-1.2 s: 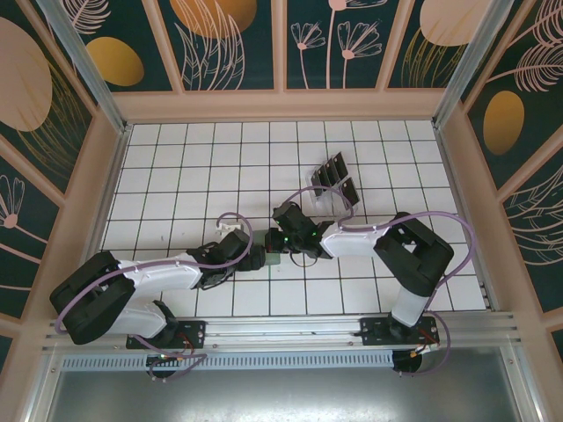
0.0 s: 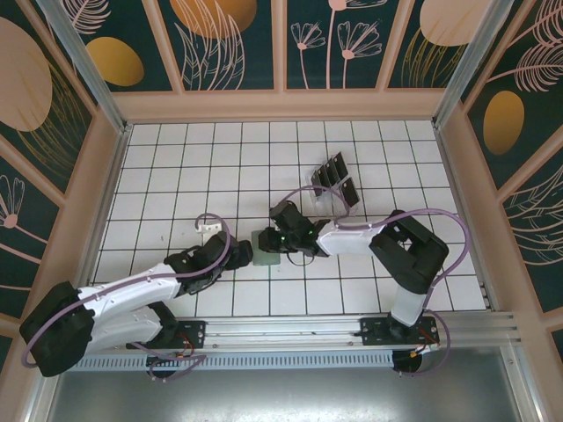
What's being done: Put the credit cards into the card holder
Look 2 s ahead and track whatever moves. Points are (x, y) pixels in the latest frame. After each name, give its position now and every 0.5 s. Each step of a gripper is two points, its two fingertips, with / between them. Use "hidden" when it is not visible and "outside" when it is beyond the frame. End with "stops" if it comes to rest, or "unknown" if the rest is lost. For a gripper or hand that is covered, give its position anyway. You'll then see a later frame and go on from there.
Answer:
robot's left gripper: (216, 252)/(245, 246) (186, 197)/(219, 187) (134, 203)/(168, 190) (145, 202)/(177, 194) (148, 194)/(179, 189)
robot's right gripper: (262, 243)/(267, 243) (272, 183)/(295, 186) (402, 167)/(432, 184) (396, 196)/(425, 209) (384, 194)/(414, 201)

